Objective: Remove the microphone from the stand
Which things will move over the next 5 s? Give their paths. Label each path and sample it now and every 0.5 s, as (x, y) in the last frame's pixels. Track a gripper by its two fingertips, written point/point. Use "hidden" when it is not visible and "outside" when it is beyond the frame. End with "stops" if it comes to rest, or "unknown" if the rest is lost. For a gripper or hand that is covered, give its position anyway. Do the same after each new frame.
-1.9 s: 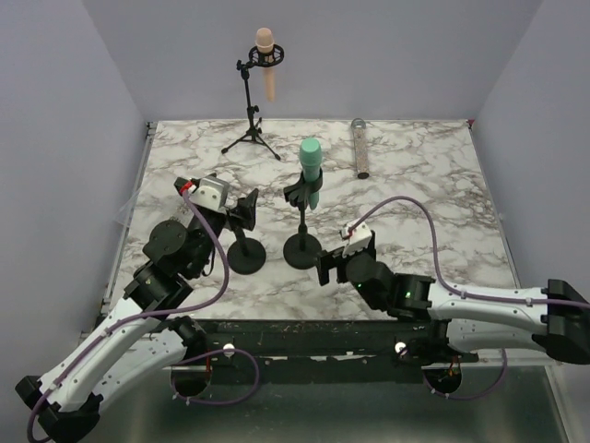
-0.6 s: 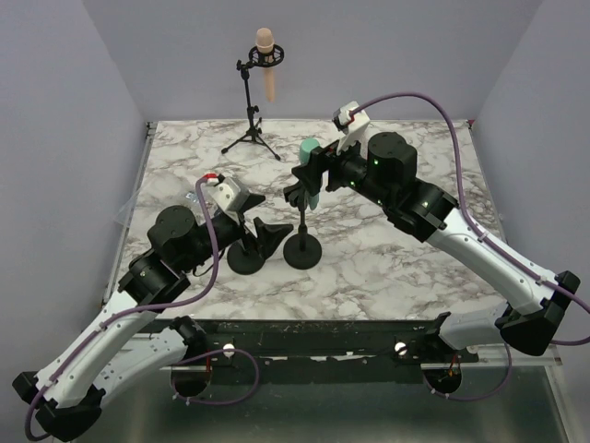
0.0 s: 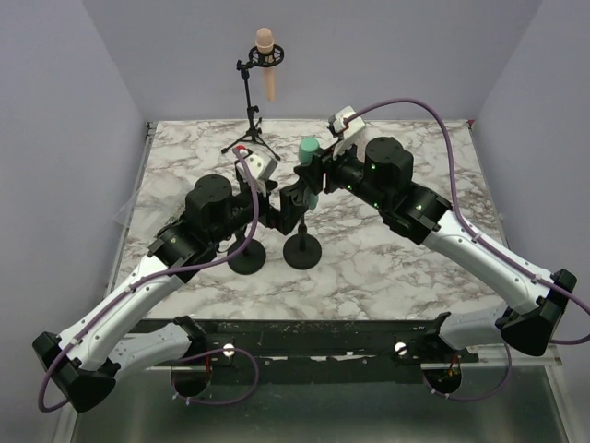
green microphone: (311, 172) (311, 171) (311, 171) (311, 171) (311, 171) (312, 169) (318, 154) (389, 133) (383, 185) (377, 200) (378, 203)
robot's left gripper: (278, 184)/(308, 204) (285, 183)/(314, 201) (290, 186)/(308, 197) (291, 187)/(309, 198) (281, 185)/(313, 204) (298, 194)/(303, 198) (295, 194)/(305, 200) (294, 193)/(306, 201) (293, 192)/(307, 202) (291, 191)/(309, 203) (279, 185)/(309, 204)
robot's right gripper: (297, 166)/(311, 156) (296, 166)/(310, 155) (295, 166)/(310, 155) (296, 166)/(311, 156) (296, 167)/(310, 156) (297, 166)/(311, 155) (302, 151)/(317, 141) (385, 117)/(405, 112) (369, 177)/(388, 176) (368, 188)/(387, 187) (369, 188)/(387, 188)

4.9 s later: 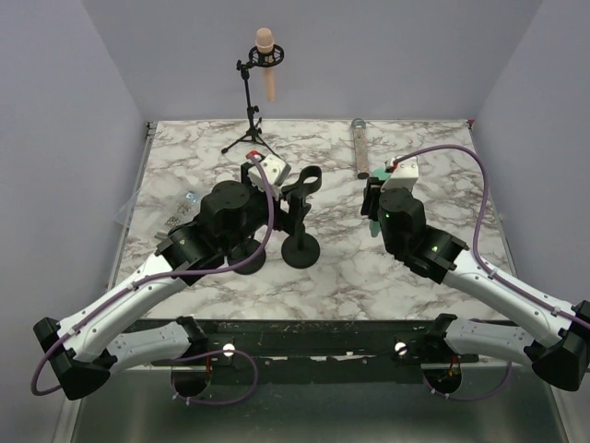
green microphone: (377, 201) (380, 209) (394, 213) (391, 182) (386, 163) (382, 150) (380, 150) stops
robot's left gripper: (279, 185)/(310, 204) (231, 166)/(269, 189) (201, 179)/(243, 193) (175, 179)/(220, 188) (172, 178)/(218, 185) (175, 178)/(220, 185) (176, 177)/(221, 184) (181, 176)/(225, 184) (192, 177)/(235, 187) (205, 179)/(245, 192) (223, 139)/(260, 160)
robot's right gripper: (368, 188)/(387, 188) (370, 199)/(388, 199) (385, 189)/(401, 190) (386, 157)/(400, 158) (382, 136)/(395, 137) (374, 134)/(386, 135) (371, 135)/(384, 136) (370, 135)/(386, 136) (382, 121)/(401, 124) (370, 190)/(387, 196) (367, 192)/(382, 197)

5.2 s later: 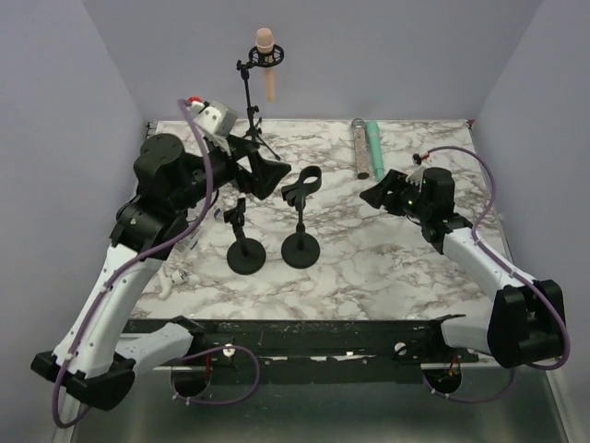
robot's left gripper: (258, 143)/(288, 164) (278, 159)/(302, 169) (289, 166)/(305, 174) (290, 181)/(305, 187) (287, 191)/(304, 197) (278, 172)/(303, 183) (242, 149)/(272, 153) (231, 116)/(256, 113) (237, 47)/(264, 49) (232, 46)/(262, 51) (229, 81)/(251, 82)
robot's right gripper: (362, 193)/(378, 198) (367, 180)/(388, 185) (369, 181)/(390, 185) (367, 185)/(388, 190) (366, 185)/(387, 190) (365, 185)/(386, 191) (362, 189)/(382, 196) (360, 194)/(379, 201) (360, 204)/(379, 209) (362, 198)/(383, 204) (361, 199)/(382, 205)

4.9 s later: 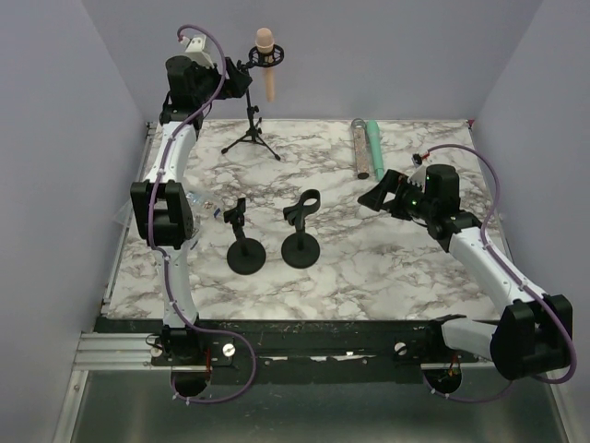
peach microphone: (267, 63) (267, 63) (268, 66) (269, 71) (270, 77) (278, 98) (285, 113) (288, 118) stops
black tripod stand with shock mount: (253, 105) (253, 105) (254, 108) (256, 112) (258, 119) (266, 140) (272, 154) (273, 157) stops
robot's left gripper: (225, 76)/(249, 77) (241, 84)/(259, 87) (249, 80)/(259, 83) (253, 85)/(256, 85) (255, 98)/(257, 99) (263, 123)/(265, 124) (270, 142)/(272, 143) (267, 159)/(280, 158) (248, 155)/(267, 154) (236, 153)/(259, 157) (235, 156)/(258, 160)
robot's right gripper: (361, 199)/(382, 205) (361, 199)/(382, 206) (360, 200)/(382, 207) (360, 200)/(382, 206) (361, 201)/(382, 208) (363, 206)/(383, 212) (361, 206)/(380, 211) (347, 183)/(368, 187) (310, 129)/(339, 129) (276, 108)/(307, 103) (278, 108)/(301, 102)

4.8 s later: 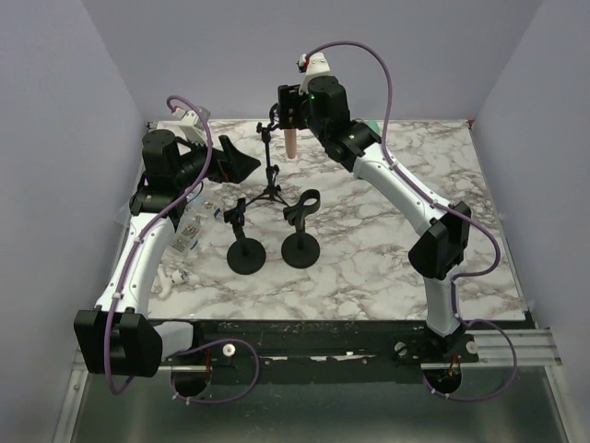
peach microphone: (289, 121) (289, 120) (289, 113) (295, 79) (341, 52) (385, 51) hidden (346, 148) (346, 154) stops
robot's right gripper: (278, 109)/(304, 103) (280, 106)/(297, 101) (279, 99)/(296, 94) (284, 67)/(303, 62) (348, 23)/(372, 20) (378, 53)/(403, 53) (358, 86)/(376, 83) (341, 120)/(357, 116) (337, 130)/(351, 128) (336, 134)/(349, 133) (334, 131)/(346, 130)

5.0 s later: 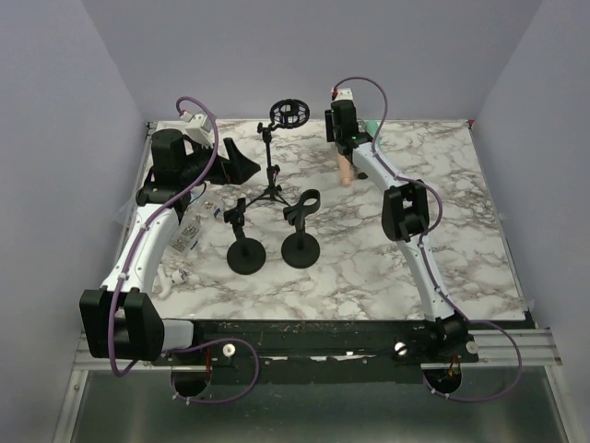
green microphone: (375, 150) (376, 150) (377, 150) (383, 150) (387, 150) (391, 150) stops
robot's left gripper: (235, 163)/(258, 165) (235, 164)/(259, 166) (235, 165)/(259, 167) (233, 159)/(257, 163) (232, 157)/(256, 162) (230, 137)/(254, 142) (232, 148)/(256, 155) stops
robot's right gripper: (334, 132)/(346, 130) (338, 129)/(351, 127) (334, 131)/(356, 128) (337, 123)/(365, 122) (338, 134)/(367, 139) (305, 154)/(321, 169) (282, 161)/(290, 179) (279, 169)/(284, 181) (276, 165)/(283, 181) (274, 161)/(284, 178) (269, 152)/(278, 169)

